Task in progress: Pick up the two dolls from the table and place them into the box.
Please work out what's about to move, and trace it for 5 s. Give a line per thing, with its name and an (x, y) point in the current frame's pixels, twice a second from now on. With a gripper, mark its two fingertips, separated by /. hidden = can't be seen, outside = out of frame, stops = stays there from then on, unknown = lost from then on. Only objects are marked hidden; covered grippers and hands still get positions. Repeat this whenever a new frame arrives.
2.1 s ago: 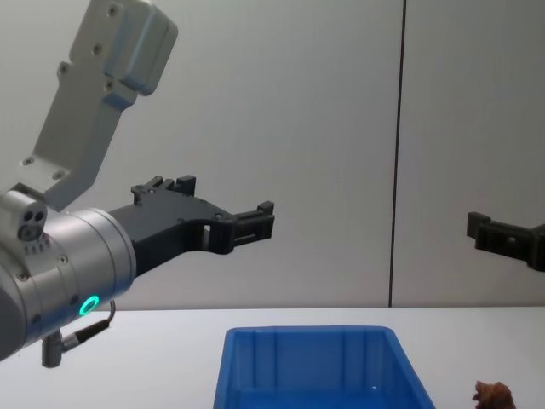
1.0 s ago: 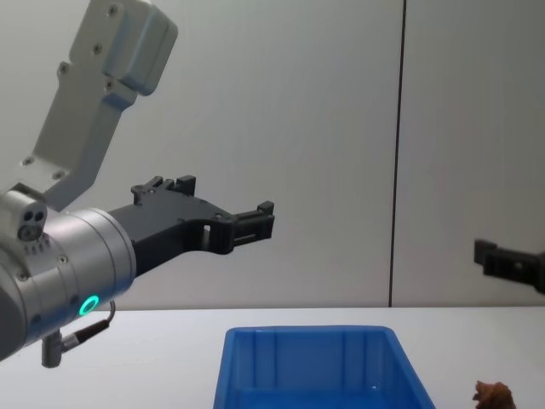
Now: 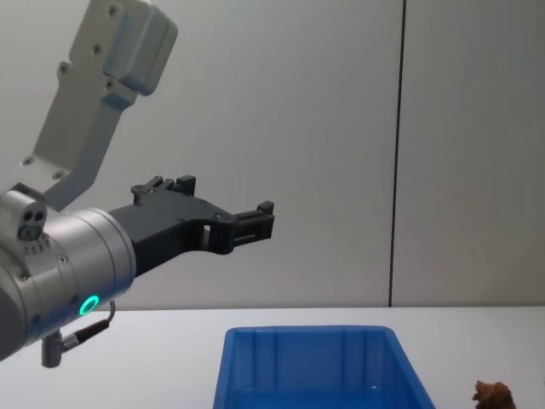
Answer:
pink toy pig: hidden hidden hidden hidden (536, 331) (517, 267) (432, 248) (337, 314) (285, 396) hidden hidden
right gripper: outside outside outside outside outside (494, 276)/(521, 266) (420, 271)/(444, 262) (336, 294)/(366, 282) (299, 311)/(349, 293) (323, 318)/(382, 297) (380, 338)/(441, 319)

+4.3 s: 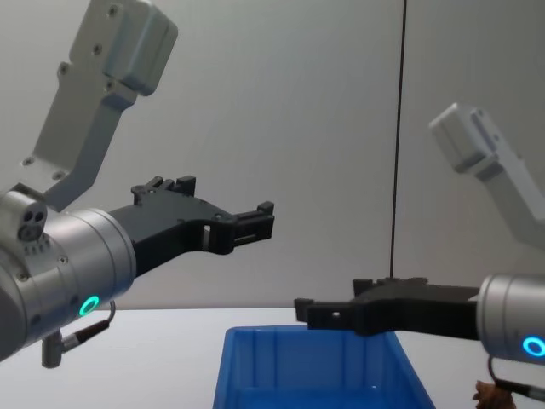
brown toy lion: (495, 402) (495, 402) (495, 402) (495, 402) (495, 402) (490, 378) (483, 347) (452, 338) (384, 361) (315, 383) (274, 397)
right gripper: (300, 309)/(359, 289) (357, 330)/(418, 310) (415, 351)/(477, 331) (453, 374)/(513, 356) (463, 401)/(513, 387) (460, 369)/(501, 357) (454, 321)/(485, 313) (431, 292)/(461, 285) (383, 289)/(424, 280) (335, 286)/(386, 276) (332, 286)/(390, 275)

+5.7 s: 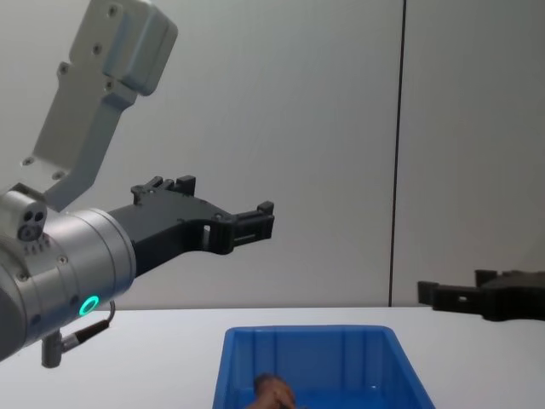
left gripper: (188, 183)/(267, 209) (170, 196)/(249, 223) (137, 230)/(218, 257) (100, 292)/(182, 317) (98, 340)/(176, 367) (106, 372)/(178, 400) (117, 392)/(183, 407) (132, 403)/(181, 407) (148, 407)/(173, 407) (152, 395)/(172, 398) (160, 334)/(183, 341)
right gripper: (422, 292)/(480, 279) (443, 294)/(499, 280) (457, 295)/(512, 280) stops

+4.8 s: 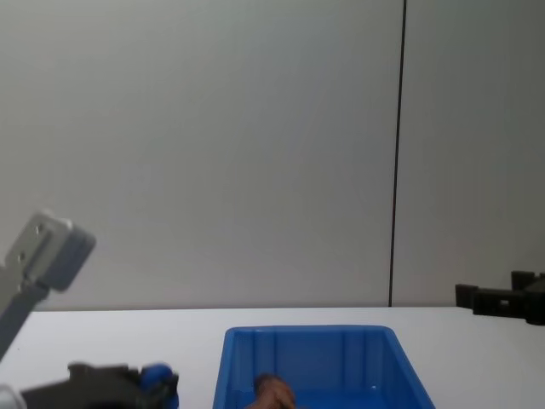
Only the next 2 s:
small blue toy: (158, 391) (187, 291) (249, 278) hidden hidden
left gripper: (149, 374)/(172, 382) (176, 274)/(200, 280) (239, 257)/(265, 266) (268, 246)/(311, 264) (267, 240)/(331, 266)

